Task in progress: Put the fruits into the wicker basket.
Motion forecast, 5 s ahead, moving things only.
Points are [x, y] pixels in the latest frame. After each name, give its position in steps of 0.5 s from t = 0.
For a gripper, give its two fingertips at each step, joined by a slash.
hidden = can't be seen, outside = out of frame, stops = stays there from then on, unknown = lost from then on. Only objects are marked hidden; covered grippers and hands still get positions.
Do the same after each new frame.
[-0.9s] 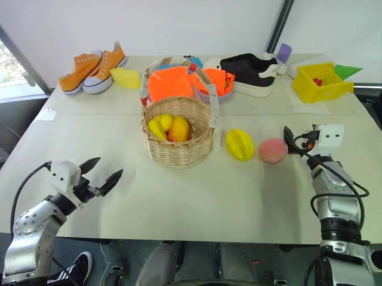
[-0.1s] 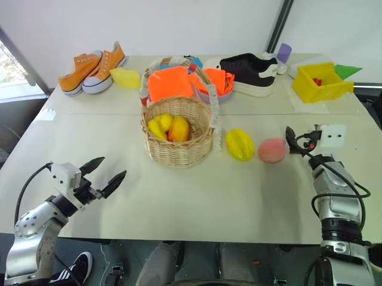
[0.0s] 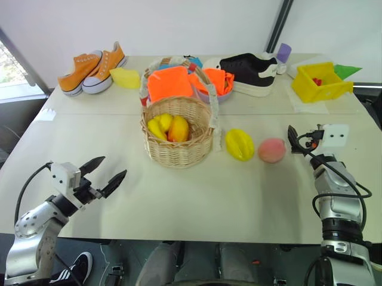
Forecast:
pink peach: [272, 150] [272, 150] [272, 150] [272, 150] [275, 149] [254, 136] [193, 128] [174, 129] [192, 136] [197, 138] [197, 138]
left gripper: [106, 156]/[127, 170] [112, 154]/[133, 170] [129, 159]/[144, 181] [130, 164]/[145, 186] [131, 165]/[146, 188] [125, 161]/[141, 182] [122, 157]/[138, 179] [133, 162]/[147, 188] [141, 163]/[155, 189] [145, 162]/[159, 188] [146, 160]/[161, 186]
right gripper: [289, 125]/[318, 124] [293, 117]/[324, 114] [279, 159]/[309, 155] [267, 146]/[295, 139] [262, 146]/[284, 135] [239, 141]/[265, 126] [180, 138]/[201, 115] [153, 123]/[171, 99] [209, 138]/[228, 115] [234, 151]/[255, 136] [230, 144]/[248, 134]

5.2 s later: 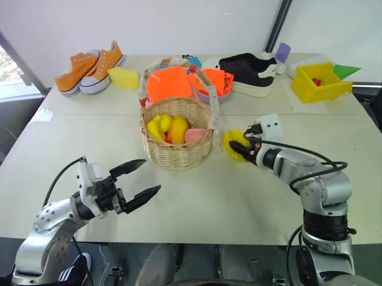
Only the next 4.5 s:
pink peach: [197, 138] [197, 138] [197, 138] [197, 138] [197, 138] [197, 138] [210, 132] [251, 132] [305, 138] [337, 141]
yellow starfruit: [237, 145] [247, 153] [207, 133] [155, 102] [182, 133] [182, 133] [195, 133] [235, 135] [288, 140] [321, 141]
wicker basket: [179, 123] [179, 123] [179, 123] [179, 123] [179, 123] [179, 123] [193, 121] [233, 122] [286, 126] [318, 127]
yellow banana bunch: [160, 127] [160, 127] [160, 127] [160, 127] [160, 127] [160, 127] [172, 126] [210, 125] [259, 125] [289, 124]
yellow-orange mango: [178, 130] [178, 130] [178, 130] [178, 130] [178, 130] [178, 130] [189, 127] [226, 126] [275, 128] [306, 129]
left gripper: [146, 160]/[161, 185] [145, 158]/[160, 183] [138, 150]/[153, 174] [126, 145]/[144, 165] [128, 147]/[146, 167] [123, 144]/[140, 164] [122, 147]/[139, 167] [136, 147]/[150, 168] [153, 143]/[164, 166] [164, 141]/[173, 164]
right gripper: [229, 142]/[246, 133] [239, 150]/[254, 143] [205, 136]/[218, 120] [146, 105]/[162, 86] [186, 129]/[203, 102] [200, 116]/[219, 102] [217, 97]/[229, 92] [266, 98]/[274, 95] [326, 105]/[334, 102] [359, 111]/[377, 108]

